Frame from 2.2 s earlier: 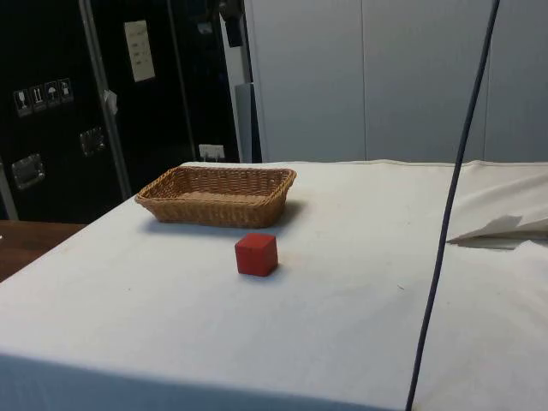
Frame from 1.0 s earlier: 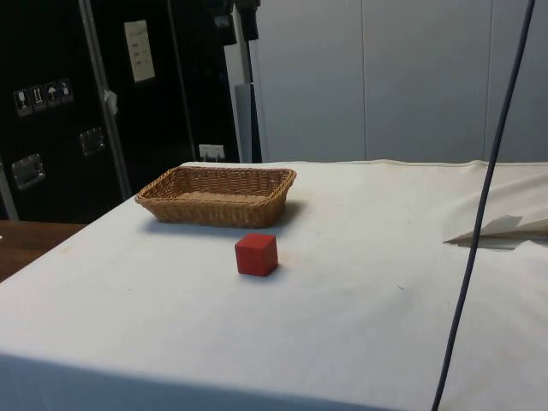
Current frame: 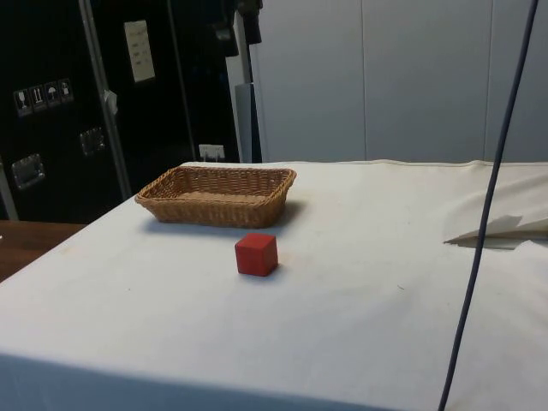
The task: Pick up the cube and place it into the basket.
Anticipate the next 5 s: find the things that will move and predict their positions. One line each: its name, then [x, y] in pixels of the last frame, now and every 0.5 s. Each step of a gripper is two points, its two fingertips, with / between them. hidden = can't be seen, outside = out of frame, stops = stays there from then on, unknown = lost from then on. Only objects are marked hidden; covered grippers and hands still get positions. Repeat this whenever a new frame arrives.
robot gripper: [229, 55]/[254, 42] [226, 74]/[252, 61] [224, 92]/[250, 81] [223, 112]/[249, 101] [225, 134]/[249, 121] [227, 153]/[251, 139] [230, 170]/[255, 155] [231, 184]/[257, 166] [231, 201]/[258, 181] [230, 223]/[258, 199] [231, 236]/[259, 210]

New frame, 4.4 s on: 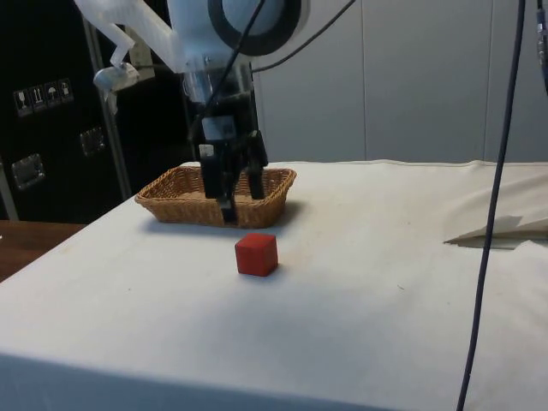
red cube: [256, 254] [256, 254] [256, 254] [256, 254] [256, 254] [256, 254] [256, 254] [257, 254] [256, 245] [251, 225] [246, 204]
robot gripper: [230, 221]/[258, 197] [231, 233]/[258, 208] [232, 245]/[259, 219] [236, 252]/[261, 226] [244, 252]/[266, 225] [245, 258]/[267, 231] [247, 263]/[266, 237] [249, 266]/[265, 242] [249, 259]/[263, 238] [243, 239]/[258, 219] [238, 219]/[253, 201]

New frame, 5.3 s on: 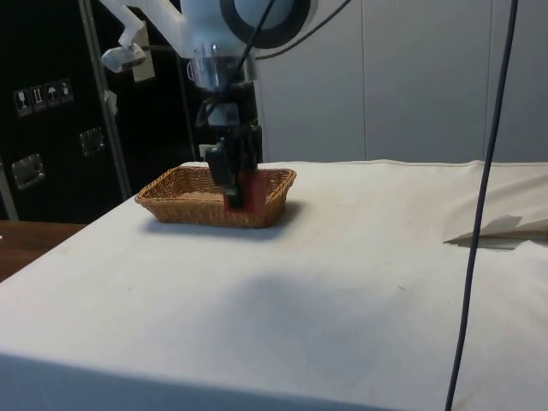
red cube: [244, 192] [240, 170] [236, 150] [233, 141] [236, 133] [241, 124] [237, 123] [236, 121] [233, 118] stops
robot gripper: [235, 206]/[251, 189] [232, 184]/[248, 169] [227, 164]/[244, 151] [224, 154]/[241, 142] [227, 145]/[243, 134] [233, 137]/[248, 126] [229, 136]/[245, 125] [228, 133]/[243, 123] [226, 128]/[240, 119] stops

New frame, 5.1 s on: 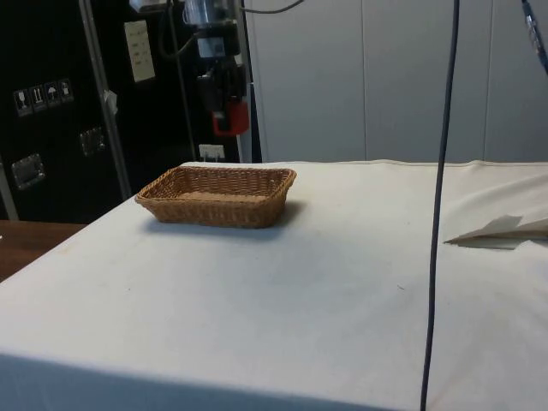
red cube: [230, 119] [232, 122] [232, 124] [234, 134] [232, 148] [230, 163] [230, 178] [231, 190] stops
robot gripper: [223, 128]/[238, 120] [225, 132]/[240, 123] [226, 134]/[240, 125] [226, 144]/[241, 135] [224, 158]/[240, 148] [223, 174]/[238, 163] [222, 189]/[237, 177] [223, 202]/[239, 189] [218, 205]/[240, 178] [216, 201]/[239, 177] [211, 181]/[235, 164]

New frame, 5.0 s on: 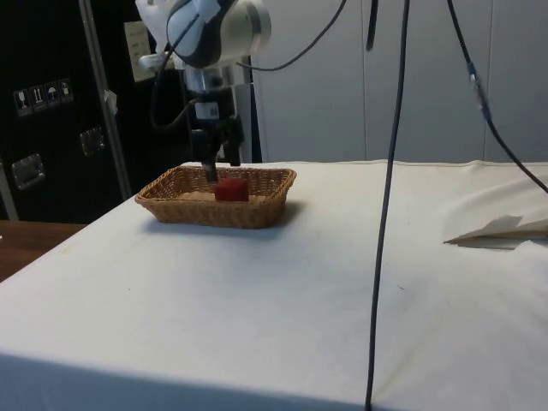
robot gripper: [211, 181]/[235, 164] [207, 161]/[232, 151] [204, 147]/[229, 138] [200, 139]/[222, 131] [194, 138]/[213, 131] [193, 140]/[211, 132] [202, 138]/[217, 131] [215, 132]/[229, 125] [231, 129]/[244, 123] [238, 130]/[253, 124] [243, 132]/[260, 125]

